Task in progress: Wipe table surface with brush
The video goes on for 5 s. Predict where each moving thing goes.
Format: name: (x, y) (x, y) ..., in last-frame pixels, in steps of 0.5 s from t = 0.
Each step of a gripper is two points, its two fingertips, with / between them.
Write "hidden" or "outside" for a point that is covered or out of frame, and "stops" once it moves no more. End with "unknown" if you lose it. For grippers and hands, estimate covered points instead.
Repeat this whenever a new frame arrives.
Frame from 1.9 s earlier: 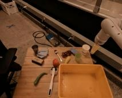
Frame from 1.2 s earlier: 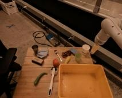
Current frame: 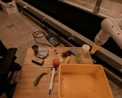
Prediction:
robot's right gripper: (92, 53)/(95, 43) (90, 53)/(93, 42) (80, 56)/(80, 44) (74, 65)/(69, 52) (74, 66)/(68, 53) (66, 65)/(57, 53) (58, 67)/(46, 56) (56, 70)/(44, 61) (55, 71)/(43, 63) (54, 74)/(41, 68) (54, 76)/(41, 71)

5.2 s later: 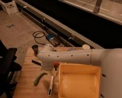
white dish brush: (52, 81) (52, 81) (52, 81) (52, 81) (52, 81) (52, 81) (52, 81) (52, 80) (50, 78) (46, 76) (43, 78)
robot's right gripper: (54, 77)/(41, 71) (55, 78)/(43, 73) (56, 78)/(43, 73) (55, 78)/(43, 73) (57, 79)/(45, 74) (57, 81)/(45, 74) (56, 82)/(46, 76) (53, 80)/(49, 78) (52, 78)/(51, 78) (46, 74)/(46, 74) (44, 76)/(43, 76)

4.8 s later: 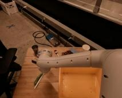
white dish brush: (43, 76) (43, 81) (48, 77) (46, 80) (45, 82) (50, 79) (48, 77) (44, 80) (45, 82) (48, 80) (45, 81)
robot's right gripper: (44, 74)/(44, 74) (44, 80)/(44, 80) (49, 77)/(48, 77) (47, 75)/(46, 75) (45, 81)/(45, 80) (52, 80)/(51, 79) (50, 76)/(50, 76) (42, 79)/(42, 78) (47, 82)/(46, 82) (51, 77)/(50, 76) (47, 76)/(46, 76)

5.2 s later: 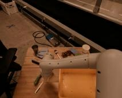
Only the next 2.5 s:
white dish brush: (44, 81) (47, 83) (48, 79) (46, 77) (46, 82) (51, 80)
robot's right gripper: (46, 80)/(45, 80) (48, 85)/(47, 85) (50, 78)/(50, 78) (47, 76)/(47, 76) (47, 82)/(46, 82) (54, 81)/(53, 81)

